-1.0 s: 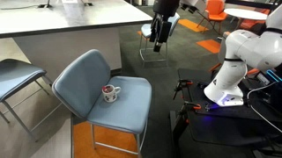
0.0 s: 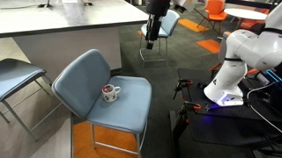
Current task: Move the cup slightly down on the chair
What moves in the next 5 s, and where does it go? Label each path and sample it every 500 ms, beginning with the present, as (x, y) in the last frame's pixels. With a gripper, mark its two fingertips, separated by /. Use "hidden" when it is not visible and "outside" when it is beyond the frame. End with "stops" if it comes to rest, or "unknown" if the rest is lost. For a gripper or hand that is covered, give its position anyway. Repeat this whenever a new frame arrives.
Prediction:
gripper: (147, 41)/(149, 49) (129, 47)/(126, 53) (118, 61)/(112, 68) (118, 71)/(113, 77) (119, 76)/(113, 82) (116, 79)/(109, 85) (114, 83)/(107, 89) (114, 85)/(108, 90) (113, 87)/(111, 89) (113, 88)/(112, 88) (115, 87)/(115, 88)

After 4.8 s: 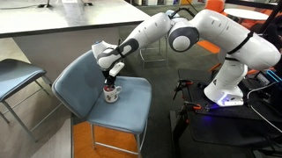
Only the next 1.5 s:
white patterned mug: (111, 94) (117, 96) (123, 98) (125, 98)
gripper: (114, 87)/(113, 87) (119, 89)/(118, 89) (126, 90)/(126, 91) (128, 89)/(126, 91)

